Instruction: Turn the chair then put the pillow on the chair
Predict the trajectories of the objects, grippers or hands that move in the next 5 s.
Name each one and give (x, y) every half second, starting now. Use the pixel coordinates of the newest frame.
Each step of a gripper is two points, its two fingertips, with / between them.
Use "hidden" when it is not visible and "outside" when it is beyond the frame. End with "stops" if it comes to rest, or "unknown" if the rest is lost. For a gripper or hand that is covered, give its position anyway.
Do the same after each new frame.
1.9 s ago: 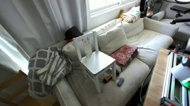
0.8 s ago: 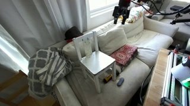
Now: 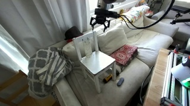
gripper: (104, 32)/(93, 30) (102, 32)/(92, 31) (96, 34)/(86, 30) (90, 40)/(81, 35) (85, 41)/(78, 35) (83, 41)/(76, 35) (82, 44)/(76, 37) (79, 43)/(76, 39) (78, 42)/(77, 41) (79, 43)/(78, 42) (81, 46)/(79, 44)

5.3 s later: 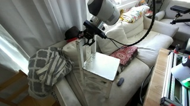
small white wooden chair: (97, 65) (98, 65) (99, 66) (96, 63) (91, 62) (93, 56) (92, 56) (90, 60) (87, 64) (85, 66) (84, 68)
gripper: (83, 47)/(80, 45) (87, 46)/(84, 45) (88, 46)/(85, 45) (88, 41)/(85, 40) (88, 38)/(85, 38) (91, 35)/(88, 35) (93, 39)/(90, 39) (87, 45)/(85, 45) (81, 54)/(78, 55) (80, 60)/(77, 61) (83, 60)/(74, 63)

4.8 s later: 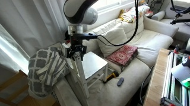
small white wooden chair: (84, 67) (83, 69) (82, 70) (81, 71) stops
gripper: (82, 60)/(75, 63) (82, 62)/(71, 65) (77, 64)/(65, 65) (76, 62)/(63, 60) (77, 54)/(65, 50) (82, 39)/(72, 34) (93, 32)/(85, 28) (95, 31)/(87, 27) (105, 29)/(98, 26) (111, 32)/(105, 29) (111, 33)/(105, 30)

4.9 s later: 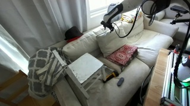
cream throw pillow: (112, 41) (112, 41) (112, 41) (112, 40) (111, 38) (110, 36) (111, 34) (112, 36) (106, 36) (103, 39) (103, 40)
gripper: (111, 33)/(105, 30) (110, 35)/(107, 33) (109, 34)/(108, 33) (109, 32)/(108, 32) (110, 27)/(109, 27) (111, 24)/(110, 24) (112, 21)/(110, 21) (111, 23)/(109, 23) (105, 24)/(103, 24) (99, 26)/(98, 26) (99, 29)/(98, 29)

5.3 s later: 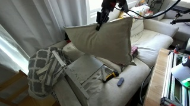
cream throw pillow: (102, 41) (99, 44) (91, 46) (88, 51) (83, 56) (80, 58) (79, 62) (76, 64) (75, 67) stops
gripper: (99, 30)/(98, 30) (94, 33)/(93, 33) (88, 33)/(87, 33) (84, 40)/(83, 40) (80, 42)/(78, 42) (75, 44)/(73, 44) (77, 50)/(75, 51) (77, 48)/(70, 50) (78, 42)/(68, 42) (90, 25)/(83, 22) (105, 3)/outside

